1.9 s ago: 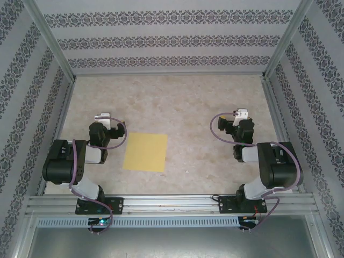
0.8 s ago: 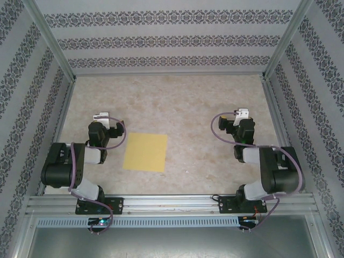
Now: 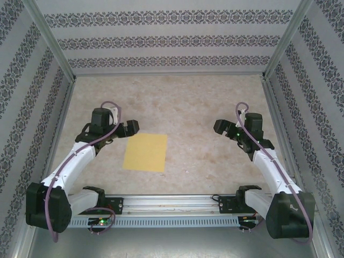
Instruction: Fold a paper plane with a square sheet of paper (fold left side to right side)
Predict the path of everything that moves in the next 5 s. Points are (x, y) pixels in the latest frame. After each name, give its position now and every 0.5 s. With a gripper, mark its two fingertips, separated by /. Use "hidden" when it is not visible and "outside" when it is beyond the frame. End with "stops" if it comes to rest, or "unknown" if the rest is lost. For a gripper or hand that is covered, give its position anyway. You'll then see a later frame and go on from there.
yellow paper sheet: (145, 152) (145, 152) (147, 152) (156, 151) (170, 149) (176, 148) (176, 148) (176, 148) (176, 147) (176, 145) (178, 137)
robot's left gripper: (120, 128)/(136, 125) (139, 146)/(151, 145) (142, 152)/(153, 150) (156, 151)/(166, 149) (174, 149)/(184, 146) (165, 149)/(174, 146) (163, 155)/(169, 153) (163, 155)/(169, 153) (165, 154)/(170, 153) (162, 152)/(170, 150) (140, 134)/(149, 131)
robot's right gripper: (217, 124)/(232, 130) (213, 129)/(228, 135) (214, 130)/(229, 136) (214, 130)/(230, 136) (214, 131)/(228, 137) (193, 132)/(209, 133) (180, 135)/(196, 134) (178, 138)/(193, 136) (177, 145)/(188, 143) (177, 146)/(183, 145) (180, 135)/(183, 135)

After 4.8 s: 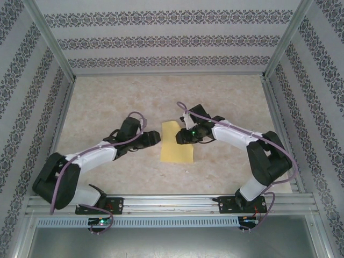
yellow paper sheet: (176, 143) (181, 127) (174, 122) (169, 122) (168, 128) (166, 138) (167, 145) (169, 145) (171, 145) stops
robot's left gripper: (152, 141)/(160, 138) (137, 126)/(145, 126) (150, 116)/(153, 121) (156, 119)/(156, 120) (156, 121)/(156, 121) (155, 141)/(155, 141) (153, 143)/(153, 143) (153, 142)/(156, 141) (162, 138)/(167, 136) (169, 141)/(173, 139) (170, 140)/(170, 140)
robot's right gripper: (178, 141)/(182, 141) (182, 125)/(185, 125) (172, 125)/(173, 124) (171, 123)/(172, 122) (178, 121)/(183, 119) (187, 128)/(194, 129) (184, 141)/(184, 141) (183, 145)/(183, 145) (183, 145)/(183, 145) stops

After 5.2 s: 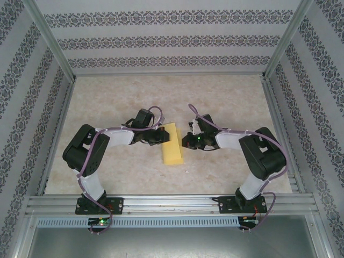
robot's left gripper: (170, 140)/(170, 140) (170, 140)/(170, 140) (171, 141)/(171, 141) (165, 137)/(169, 136) (160, 142)/(166, 141) (162, 145)/(167, 144) stops
robot's right gripper: (182, 145)/(182, 145) (179, 138)/(184, 140) (174, 140)/(176, 142) (176, 141)/(176, 141) (176, 142)/(176, 142) (176, 143)/(177, 143) (187, 136)/(191, 138) (192, 138)/(197, 140) stops

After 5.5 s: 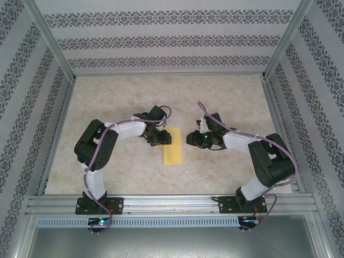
robot's left gripper: (162, 146)/(169, 145) (162, 146)/(169, 146) (162, 146)/(169, 145) (158, 144)/(168, 144) (167, 143)/(170, 143) (167, 148)/(168, 148) (165, 149)/(165, 149) (157, 147)/(157, 147) (168, 147)/(168, 147) (168, 150)/(168, 150) (168, 150)/(168, 150)
robot's right gripper: (186, 142)/(190, 143) (178, 144)/(178, 144) (176, 147)/(177, 147) (176, 147)/(177, 147) (177, 147)/(177, 147) (177, 147)/(177, 147) (177, 147)/(177, 147) (177, 147)/(177, 147) (177, 147)/(177, 147) (177, 147)/(177, 147) (177, 143)/(177, 143)

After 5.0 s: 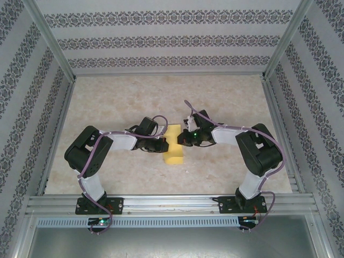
robot's left gripper: (168, 150)/(168, 150) (168, 149)/(168, 149) (168, 150)/(168, 150) (167, 156)/(167, 156) (165, 155)/(165, 155) (170, 153)/(171, 153) (170, 157)/(170, 157) (169, 163)/(169, 163) (170, 166)/(170, 166) stops
robot's right gripper: (177, 143)/(177, 143) (170, 141)/(170, 141) stops

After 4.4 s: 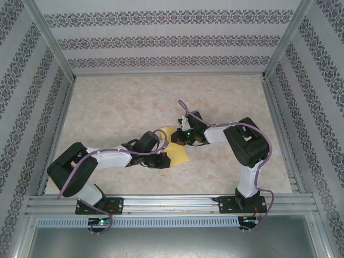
robot's left gripper: (170, 166)/(170, 166) (172, 164)/(172, 164) (167, 166)/(168, 166) (165, 144)/(165, 144) (168, 149)/(169, 149) (169, 149)/(169, 149) (169, 149)/(169, 149) (168, 146)/(168, 146) (168, 145)/(169, 145) (166, 143)/(166, 143) (163, 131)/(163, 131)
robot's right gripper: (171, 141)/(171, 141) (171, 141)/(171, 141) (171, 141)/(171, 141) (171, 141)/(171, 141) (171, 141)/(171, 141) (175, 137)/(175, 137) (173, 153)/(173, 153) stops

